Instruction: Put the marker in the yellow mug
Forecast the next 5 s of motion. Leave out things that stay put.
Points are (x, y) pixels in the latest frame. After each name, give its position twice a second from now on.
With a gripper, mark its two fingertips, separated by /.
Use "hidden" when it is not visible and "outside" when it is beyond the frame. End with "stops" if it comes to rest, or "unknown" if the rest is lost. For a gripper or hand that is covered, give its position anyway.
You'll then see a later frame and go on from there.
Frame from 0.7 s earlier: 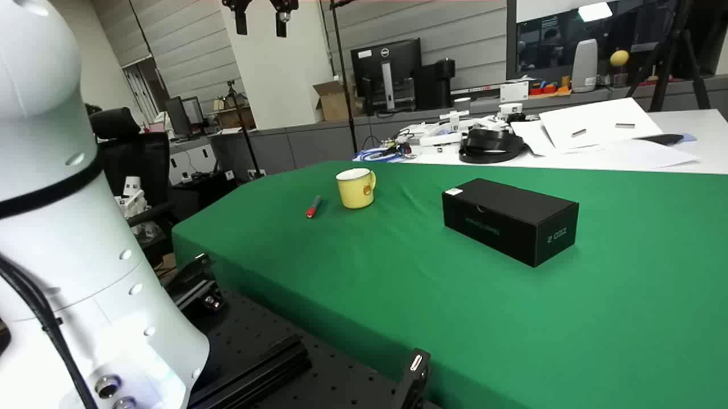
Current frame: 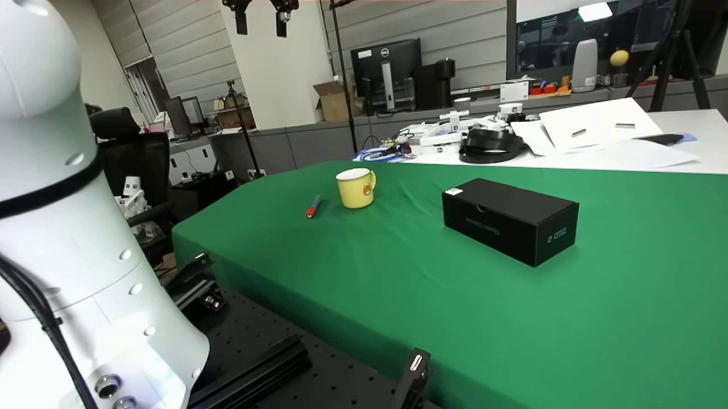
gripper: (281, 36)/(245, 34) (284, 37)/(248, 36) (305, 59)/(268, 64) (323, 89)/(288, 95) (323, 113)/(291, 119) (323, 118)/(291, 124) (324, 124)/(292, 130) (320, 159)/(290, 164) (322, 182)/(292, 187) (322, 193)/(293, 198) (321, 201)/(293, 205)

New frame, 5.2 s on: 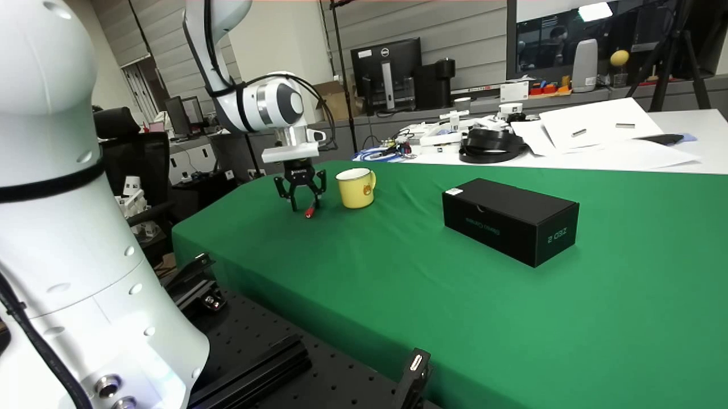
red and gray marker: (313, 206) (308, 207) (308, 206) (308, 191) (305, 176) (302, 159) (313, 152) (326, 160) (337, 169) (343, 176) (348, 182)
gripper: (318, 206)/(296, 209) (314, 207)/(307, 208) (313, 206)/(306, 207) (316, 195)/(309, 196) (311, 180)/(304, 180) (307, 164)/(301, 163) (316, 156)/(311, 154) (329, 167)/(325, 165) (342, 175)/(338, 172) (348, 173)/(339, 167) (353, 156)/(335, 147)

